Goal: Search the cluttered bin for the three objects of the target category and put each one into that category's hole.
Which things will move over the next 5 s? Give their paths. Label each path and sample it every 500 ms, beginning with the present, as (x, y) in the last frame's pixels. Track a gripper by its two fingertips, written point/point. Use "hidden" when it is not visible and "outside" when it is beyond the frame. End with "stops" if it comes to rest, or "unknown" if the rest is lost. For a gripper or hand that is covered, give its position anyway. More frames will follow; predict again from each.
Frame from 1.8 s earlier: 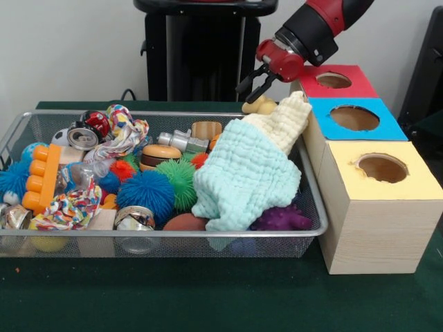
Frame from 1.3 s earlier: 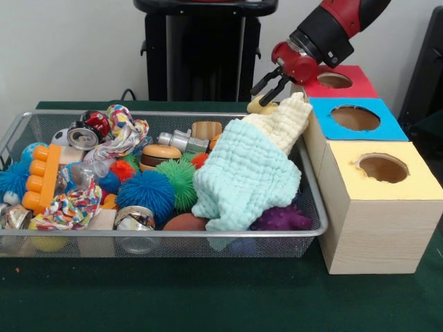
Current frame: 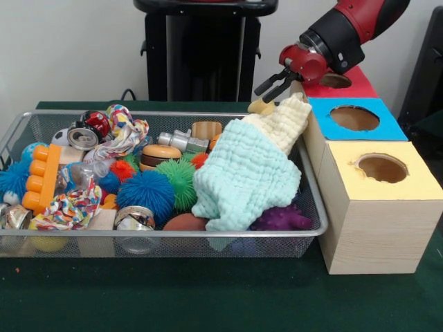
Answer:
yellow rubber duck: (263, 108) (263, 108) (264, 108) (264, 108) (264, 107) (263, 106) (263, 105) (264, 98) (259, 77) (257, 68) (279, 55)
gripper: (266, 96)/(260, 90) (267, 98)/(262, 92) (263, 104)/(263, 97) (262, 110)/(263, 102) (248, 118)/(249, 112) (248, 117)/(248, 115) (248, 117)/(247, 115) (253, 104)/(251, 102) (243, 83)/(242, 82) (238, 74)/(238, 73) (259, 61)/(258, 60)

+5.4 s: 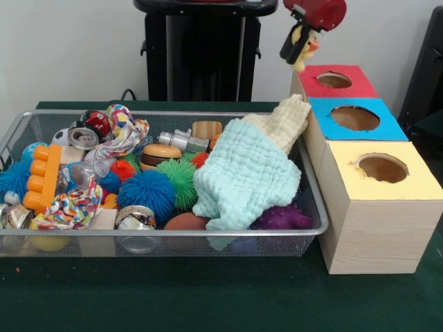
yellow rubber duck: (303, 48) (334, 57) (340, 68) (337, 73) hidden hidden hidden hidden hidden hidden hidden
gripper: (288, 57)/(287, 56) (319, 66)/(318, 65) (324, 78)/(323, 77) (319, 85)/(314, 80) (322, 88)/(308, 76) (317, 87)/(304, 75) (264, 83)/(253, 71) (202, 94)/(193, 81) (167, 114)/(156, 100) (148, 125)/(137, 110) (134, 127)/(122, 113)

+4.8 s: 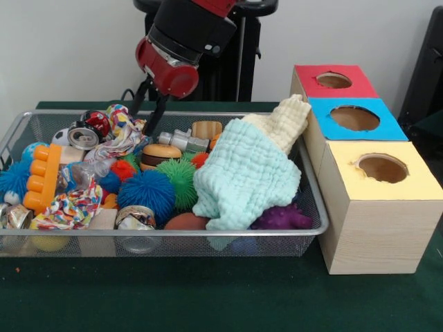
orange toy brick: (43, 179) (43, 179) (43, 179) (43, 179) (43, 179) (45, 178) (39, 180) (12, 181) (17, 184) (36, 188) (42, 193)
crushed clear plastic bottle: (83, 176) (83, 176) (83, 176) (83, 176) (83, 176) (84, 172) (73, 180) (68, 181) (72, 172) (102, 168) (154, 165)
crushed silver can: (135, 227) (135, 227) (135, 227) (135, 227) (135, 227) (135, 227) (135, 227) (132, 228) (132, 228) (134, 228) (151, 218)
blue spiky ball: (147, 196) (147, 196) (147, 196) (147, 196) (147, 196) (147, 196) (147, 196) (145, 197) (146, 197) (152, 197) (182, 195)
green spiky ball: (176, 183) (176, 183) (176, 183) (176, 183) (176, 183) (176, 183) (176, 183) (173, 184) (174, 184) (179, 183) (200, 179)
crumpled colourful wrapper: (71, 209) (71, 209) (71, 209) (71, 209) (71, 209) (71, 208) (91, 209) stops
gripper: (140, 127)/(128, 113) (130, 129)/(117, 115) (115, 141)/(101, 127) (78, 152)/(63, 138) (55, 152)/(41, 137) (50, 167)/(40, 153) (42, 188)/(34, 175) (24, 207)/(28, 197) (47, 207)/(52, 195) (84, 205)/(84, 193) (144, 189)/(135, 176)

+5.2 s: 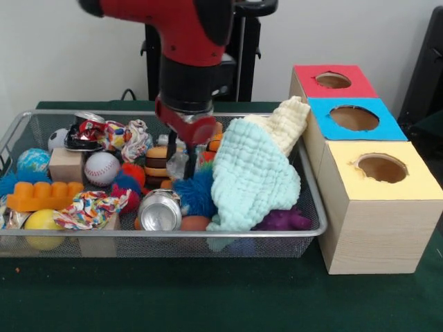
crushed clear plastic bottle: (181, 163) (196, 156) (186, 153) (176, 158) (172, 160) (173, 160) (179, 159) (192, 157) (193, 159) (188, 162) (174, 166)
blue spiky ball: (199, 194) (181, 197) stops
green spiky ball: (211, 177) (196, 181) (193, 180) (195, 179) (195, 178) (195, 178) (196, 179) (197, 180) (199, 180) (198, 179) (195, 177)
gripper: (179, 177)/(166, 164) (205, 156)/(189, 143) (188, 152)/(173, 138) (136, 150)/(126, 135) (93, 145)/(90, 130) (114, 150)/(110, 135) (152, 157)/(144, 142) (176, 163)/(167, 148) (182, 165)/(173, 150) (176, 165)/(166, 151) (144, 147)/(131, 133)

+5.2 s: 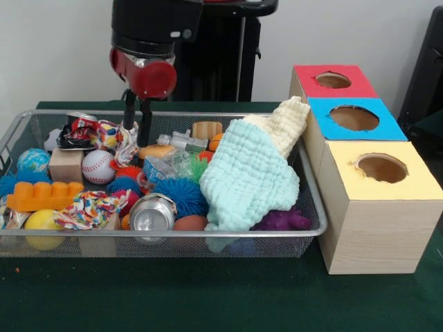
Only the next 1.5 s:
gripper: (136, 140)/(125, 127) (125, 146)/(123, 135) (155, 171)/(153, 159) (208, 175)/(203, 162)

